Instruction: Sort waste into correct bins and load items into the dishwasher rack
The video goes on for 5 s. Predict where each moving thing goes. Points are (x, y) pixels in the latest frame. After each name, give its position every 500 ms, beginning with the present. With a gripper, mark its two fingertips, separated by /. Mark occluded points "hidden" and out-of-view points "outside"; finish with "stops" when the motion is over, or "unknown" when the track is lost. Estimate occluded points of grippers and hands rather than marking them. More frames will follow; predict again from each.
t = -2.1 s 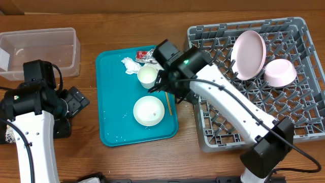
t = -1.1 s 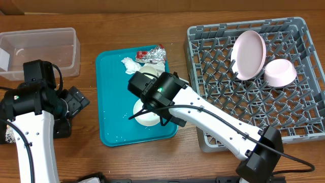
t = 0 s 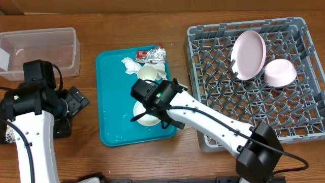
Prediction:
white bowl: (149, 111) (149, 111) (149, 111) (149, 111) (149, 111) (149, 111) (149, 111) (150, 112) (152, 113) (155, 112) (180, 98)
robot's right gripper: (159, 110)/(181, 119) (158, 110)/(178, 119) (164, 107)/(183, 118) (162, 111)/(178, 121) (159, 115)/(174, 123) (159, 118)/(168, 122) (160, 117)/(169, 121) (162, 118)/(165, 120) (164, 119)/(164, 119) (167, 119)/(168, 119) (191, 103)/(191, 103)

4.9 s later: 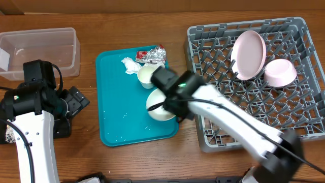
white bowl: (162, 104) (249, 73) hidden hidden hidden hidden hidden hidden (312, 103) (299, 99) (303, 95)
robot's right gripper: (181, 110)/(181, 110) (266, 87)/(266, 87) outside outside outside outside (324, 118)/(324, 118) (316, 114)/(316, 114) (314, 115)/(315, 115) (299, 107)/(301, 108) (309, 101)/(309, 101)

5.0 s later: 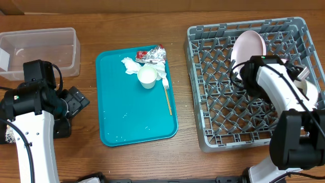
white bowl: (303, 95) (313, 94) (314, 94) (305, 98) (295, 102) (288, 104) (281, 103) stops
robot's right gripper: (309, 101)/(309, 101) (322, 102)/(323, 102) (319, 102)/(319, 102) (316, 107)/(316, 107) (292, 99)/(298, 102) (270, 95)/(283, 104) (236, 62)/(257, 83) (207, 65)/(228, 80) stops

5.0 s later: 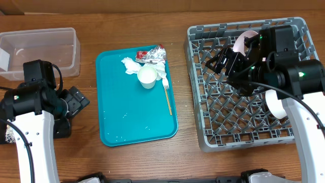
robot's left gripper: (60, 126)/(82, 104) (60, 126)/(82, 104) (60, 126)/(82, 104) (59, 122)/(82, 101) (76, 118)/(96, 97) (92, 109)/(115, 94) (115, 107)/(140, 100) (121, 99)/(144, 92) (122, 84)/(142, 72) (127, 86)/(144, 73) (137, 87)/(157, 76)

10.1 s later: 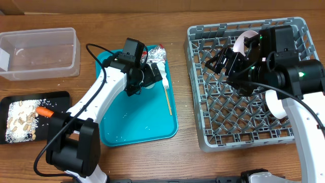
robot's left gripper: (139, 88)/(159, 77) (139, 88)/(159, 77) (139, 88)/(159, 77) (139, 88)/(159, 77) (140, 88)/(159, 75) (133, 94)/(152, 80) (116, 78)/(137, 63) (122, 86)/(144, 73) (125, 89)/(146, 77) (129, 85)/(143, 76) (132, 84)/(143, 78)

